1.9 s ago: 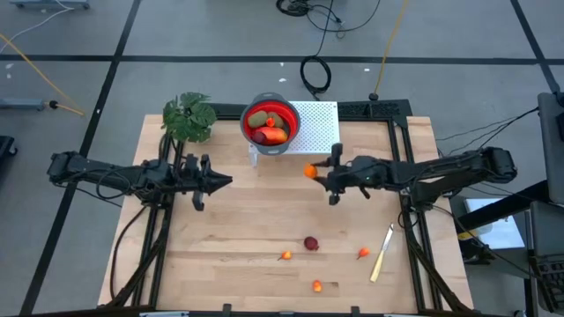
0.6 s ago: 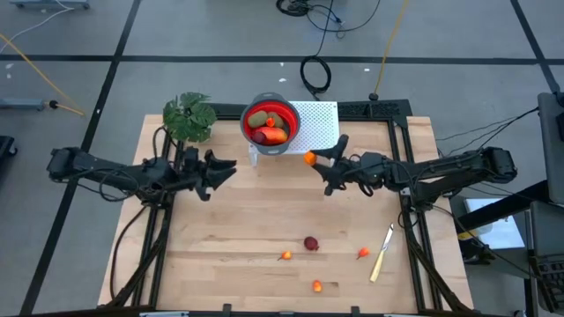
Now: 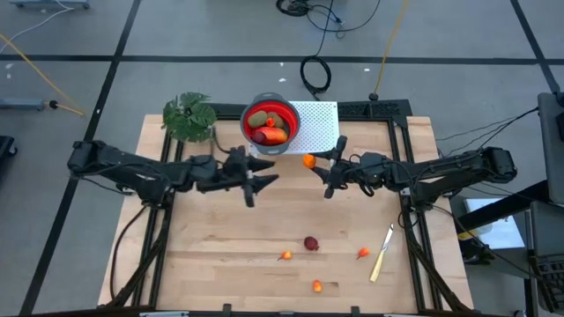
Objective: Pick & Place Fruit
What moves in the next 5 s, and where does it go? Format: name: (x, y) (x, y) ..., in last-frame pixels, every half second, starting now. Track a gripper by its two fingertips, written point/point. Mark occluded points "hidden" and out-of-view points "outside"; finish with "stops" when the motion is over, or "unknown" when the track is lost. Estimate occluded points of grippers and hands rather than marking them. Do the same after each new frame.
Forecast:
small orange fruit: (308, 160) (308, 166) (310, 162) (310, 161) (310, 162) (305, 162) (300, 162) (298, 163) (295, 155) (290, 135) (285, 122)
robot's left gripper: (276, 163)/(278, 175) (301, 165)/(304, 177) (305, 162)/(309, 173) (303, 159)/(306, 170) (303, 154)/(307, 165) (303, 153)/(308, 166) (303, 154)/(308, 167) (303, 160)/(306, 167) (301, 156)/(304, 164) (293, 129)/(297, 135) (287, 115)/(292, 121)
robot's right gripper: (306, 164)/(308, 154) (306, 169)/(308, 159) (307, 166)/(310, 157) (309, 164)/(311, 155) (308, 166)/(310, 156) (302, 169)/(305, 159) (296, 168)/(299, 158) (296, 169)/(299, 159) (297, 167)/(303, 152) (301, 167)/(306, 156) (298, 167)/(298, 167)

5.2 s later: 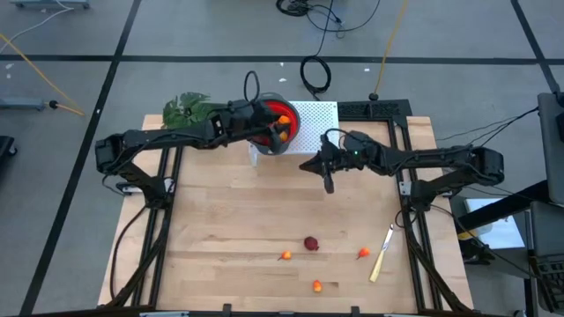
small orange fruit: (283, 122) (276, 124) (271, 124) (269, 125) (269, 126) (271, 136) stops
robot's left gripper: (286, 116)/(290, 123) (278, 121)/(283, 128) (275, 123)/(279, 130) (269, 122)/(274, 128) (270, 122)/(276, 128) (265, 110)/(274, 120) (261, 128)/(265, 134) (269, 155)/(270, 155) (273, 160)/(273, 161) (264, 176)/(264, 176) (238, 181)/(238, 181)
robot's right gripper: (299, 168)/(299, 167) (300, 165)/(300, 165) (300, 165)/(300, 165) (300, 165)/(300, 165) (300, 165)/(300, 165) (302, 168)/(302, 168) (310, 189)/(310, 189) (314, 211)/(314, 211) (317, 221)/(317, 221) (318, 225)/(318, 225) (316, 232)/(316, 232)

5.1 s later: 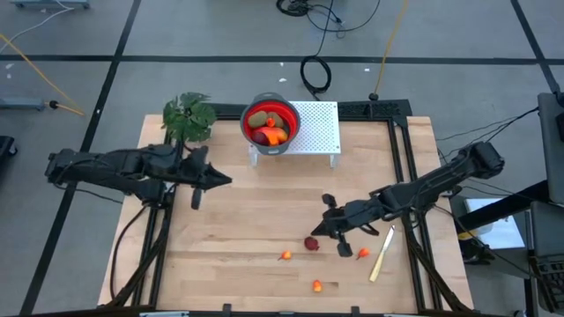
robot's left gripper: (234, 181)/(234, 181) (221, 188)/(221, 188) (213, 195)/(213, 196) stops
robot's right gripper: (312, 234)/(312, 234) (304, 241)/(304, 241) (304, 240)/(303, 237) (313, 250)/(312, 238) stops

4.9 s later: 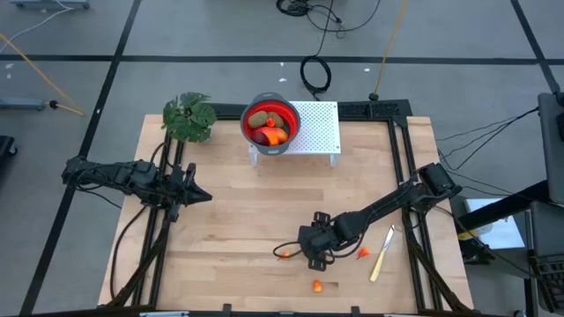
dark red round fruit: hidden hidden hidden hidden (282, 232) (265, 201) (261, 177) (261, 166) (267, 148) (273, 130) (282, 120)
robot's right gripper: (308, 251)/(310, 238) (308, 251)/(310, 238) (308, 251)/(310, 238) (307, 250)/(309, 239) (277, 239)/(280, 228) (263, 209)/(263, 196) (260, 185)/(259, 170) (259, 176)/(259, 160) (260, 153)/(262, 145) (268, 128)/(265, 132) (290, 113)/(279, 118)

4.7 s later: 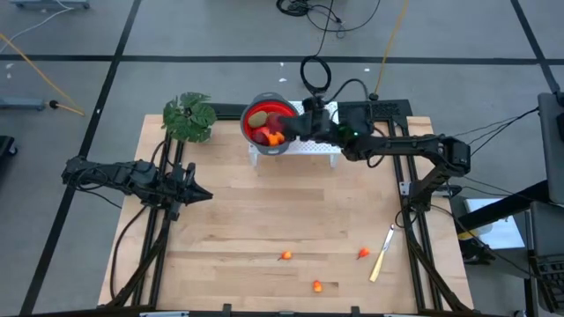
dark red round fruit: (275, 122) (280, 123) (268, 139) (274, 131) (289, 123) (289, 124) (289, 125) (281, 132) (278, 137) stops
robot's left gripper: (213, 197)/(213, 198) (213, 196)/(213, 197) (213, 196)/(213, 197) (213, 196)/(213, 197) (214, 194)/(214, 195) (214, 192)/(214, 193) (215, 180)/(215, 181) (212, 154)/(212, 155) (235, 146)/(235, 150) (252, 136)/(258, 147) (268, 138)/(275, 154)
robot's right gripper: (279, 118)/(271, 122) (290, 113)/(279, 118) (267, 140)/(265, 138) (272, 135)/(272, 126) (287, 126)/(289, 117) (290, 126)/(293, 118) (286, 129)/(289, 120) (279, 137)/(281, 126) (275, 143)/(277, 130) (275, 139)/(278, 125) (272, 145)/(275, 131)

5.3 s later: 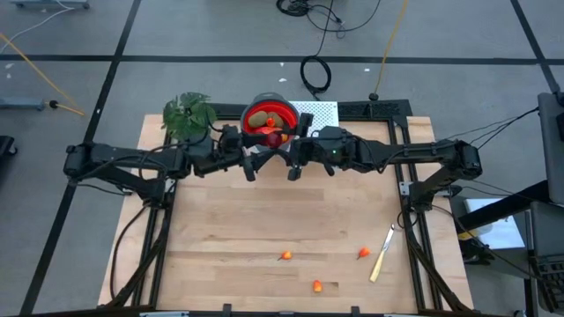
dark red round fruit: (273, 140) (272, 142) (272, 141) (271, 141) (269, 137) (267, 131) (264, 126) stops
robot's left gripper: (269, 136)/(276, 150) (273, 135)/(280, 149) (276, 136)/(282, 145) (276, 138)/(281, 146) (274, 133)/(279, 141) (268, 122)/(275, 130) (265, 121)/(273, 130) (266, 116)/(272, 126) (266, 118)/(272, 128) stops
robot's right gripper: (272, 146)/(275, 132) (271, 149)/(274, 135) (271, 149)/(274, 135) (272, 152)/(275, 136) (276, 149)/(282, 130) (283, 156)/(288, 138) (282, 156)/(285, 147) (284, 164)/(284, 164) stops

